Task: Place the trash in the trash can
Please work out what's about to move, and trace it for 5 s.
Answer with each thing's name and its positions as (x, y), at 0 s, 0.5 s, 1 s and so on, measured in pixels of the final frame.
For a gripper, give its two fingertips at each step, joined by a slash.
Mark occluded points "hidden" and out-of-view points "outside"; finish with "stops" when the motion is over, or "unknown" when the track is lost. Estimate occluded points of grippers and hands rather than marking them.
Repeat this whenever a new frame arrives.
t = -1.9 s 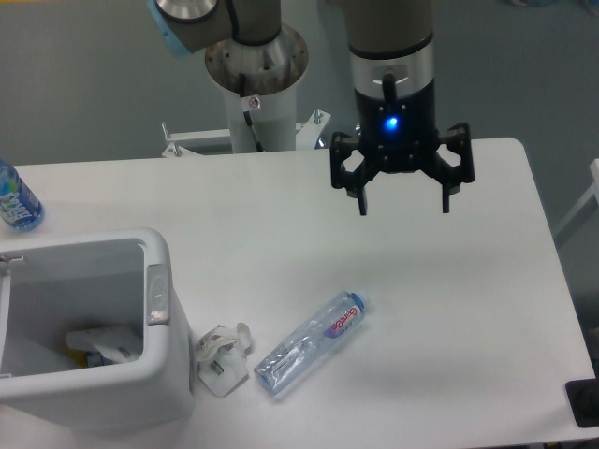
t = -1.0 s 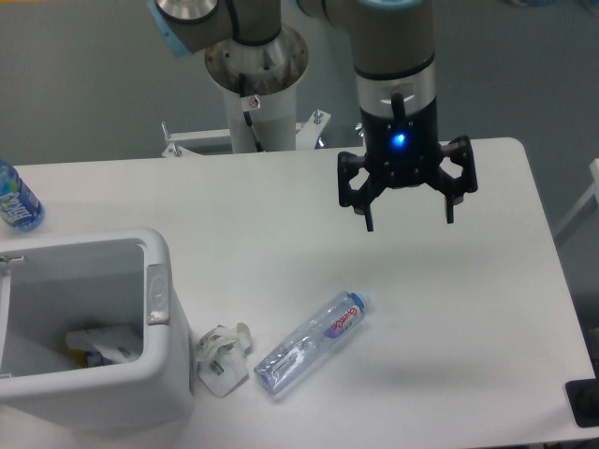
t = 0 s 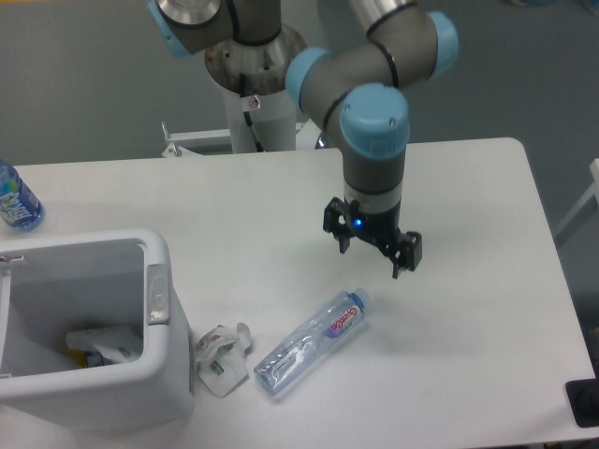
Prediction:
clear plastic bottle: (312, 342) (312, 342) (312, 342) (312, 342) (312, 342) (312, 347) (311, 354) (288, 354) (265, 353) (174, 340) (67, 327)
gripper: (394, 272)/(347, 248) (390, 306)/(344, 280) (362, 320)/(320, 291) (359, 324)/(319, 296) (360, 331)/(318, 304) (355, 335)/(323, 315) (354, 334)/(325, 316) (351, 347)/(316, 330) (355, 346)/(304, 337) (235, 307)/(179, 297) (121, 302)/(69, 285)

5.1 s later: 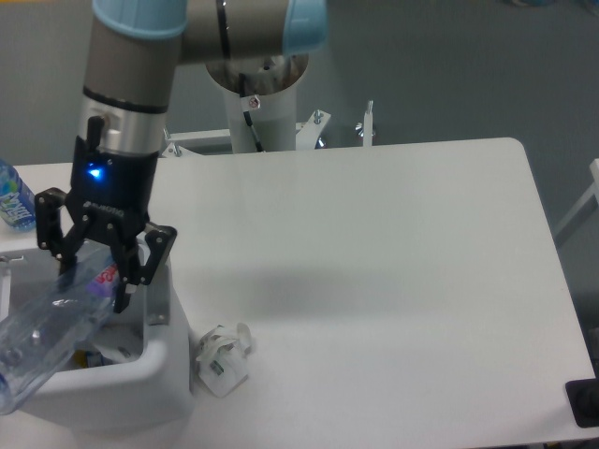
clear plastic bottle: (56, 326) (123, 312) stops
crumpled white wrapper: (223, 359) (223, 359) (223, 359) (223, 359) (223, 359) (223, 359) (223, 359) (222, 360) (219, 359) (236, 371) (282, 404)
gripper: (116, 302)/(65, 284) (106, 312)/(39, 287) (199, 316)/(123, 298) (317, 317)/(250, 312) (302, 314)/(251, 296) (276, 326)/(226, 316) (266, 329)/(216, 319) (254, 330)/(227, 325) (252, 330)/(242, 328) (250, 336)/(250, 336) (295, 366)/(295, 366)

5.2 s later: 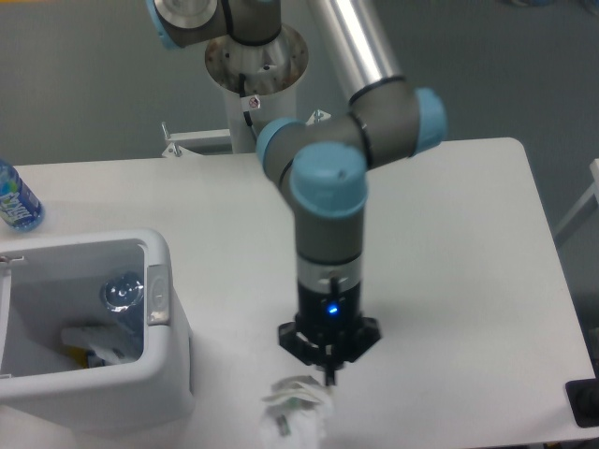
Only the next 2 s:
crumpled white wrapper: (297, 415) (203, 373) (77, 326) (74, 324) (104, 356)
gripper: (330, 379)/(330, 379) (305, 341)/(305, 341) (132, 288)/(132, 288) (135, 294)/(91, 289) (182, 284)/(101, 276)

